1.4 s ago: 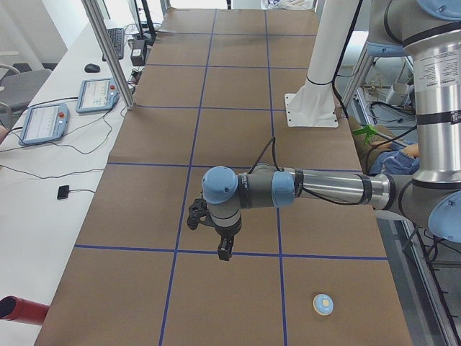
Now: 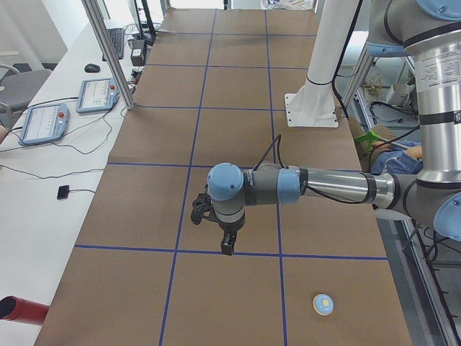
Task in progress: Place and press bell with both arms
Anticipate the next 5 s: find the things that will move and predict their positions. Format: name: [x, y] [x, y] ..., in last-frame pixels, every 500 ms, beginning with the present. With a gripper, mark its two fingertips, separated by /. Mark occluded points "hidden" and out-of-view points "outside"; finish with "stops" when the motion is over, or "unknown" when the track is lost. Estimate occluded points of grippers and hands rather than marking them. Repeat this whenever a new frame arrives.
robot's left gripper: [231, 250]/[237, 224] [237, 250]/[243, 224] [252, 265]/[254, 238] [283, 295]/[279, 267] [316, 319]/[307, 290] [334, 323]/[323, 294] [328, 321]/[322, 291] [324, 316]/[321, 287] stops
robot's right gripper: [226, 11]/[225, 5] [226, 11]/[225, 5] [226, 11]/[225, 5] [226, 11]/[223, 6] [226, 13]/[224, 8] [227, 15]/[224, 11] [227, 16]/[225, 12] [228, 17]/[225, 13] stops

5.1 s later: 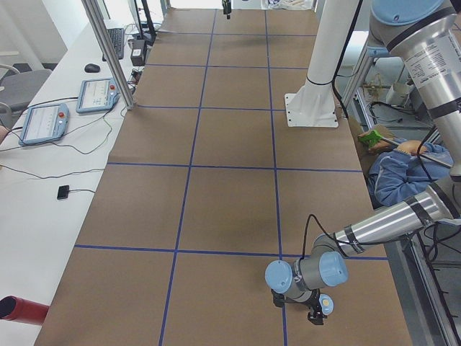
blue and white call bell: [323, 304] [323, 304] [323, 304] [323, 304] [324, 304] [324, 304] [296, 267] [267, 227] [246, 190] [236, 158] [226, 125]
robot's left gripper: [324, 316]/[322, 288] [320, 315]/[317, 288] [322, 317]/[319, 289] [325, 318]/[321, 290] [326, 318]/[322, 292] [325, 315]/[323, 295] [314, 296]/[312, 277] [279, 242]/[278, 226] [235, 187]/[237, 174] [222, 139]/[224, 129] [218, 120]/[219, 111]

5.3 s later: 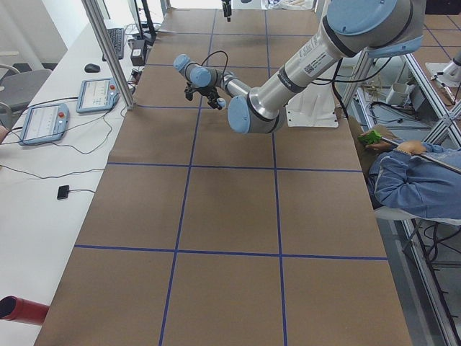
blue and white call bell: [220, 103] [225, 101] [228, 101] [229, 103] [229, 105] [229, 107] [229, 107] hidden hidden hidden [229, 107]
robot's left gripper: [221, 110]/[221, 101] [227, 105]/[226, 97] [229, 106]/[228, 99] [230, 108]/[228, 100] [230, 110]/[230, 103] [230, 111]/[229, 101] [226, 104]/[225, 94] [225, 108]/[223, 95] [224, 129]/[223, 113] [221, 152]/[221, 135] [218, 173]/[220, 154]
robot's right gripper: [229, 23]/[226, 18] [229, 23]/[226, 19] [229, 23]/[226, 19] [229, 24]/[226, 19] [229, 24]/[226, 20] [229, 24]/[226, 20] [225, 26]/[222, 21] [219, 36]/[217, 32] [218, 58]/[218, 51] [227, 84]/[228, 77] [232, 98]/[232, 96]

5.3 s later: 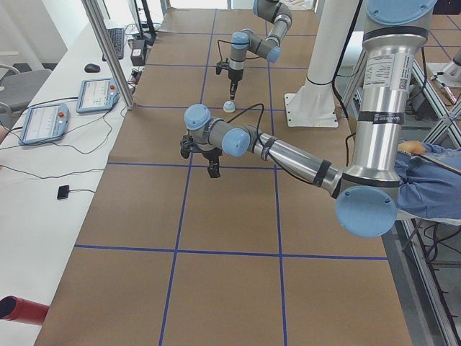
robot's left gripper: [218, 176]/[220, 157] [218, 177]/[220, 158] [218, 177]/[220, 158] [218, 177]/[220, 158] [217, 178]/[220, 159] [210, 199]/[218, 179] [200, 241]/[211, 218] [201, 263]/[210, 238] [201, 261]/[207, 235] [201, 257]/[207, 231] [200, 249]/[207, 223]
robot's right gripper: [232, 100]/[232, 100] [231, 102]/[231, 102] [229, 105]/[229, 105] [229, 101]/[229, 101] [226, 79]/[226, 79] [227, 50]/[227, 47] [230, 23]/[229, 17] [237, 11]/[234, 6] [238, 12]/[235, 7] [235, 11]/[231, 5] [232, 9]/[228, 3]

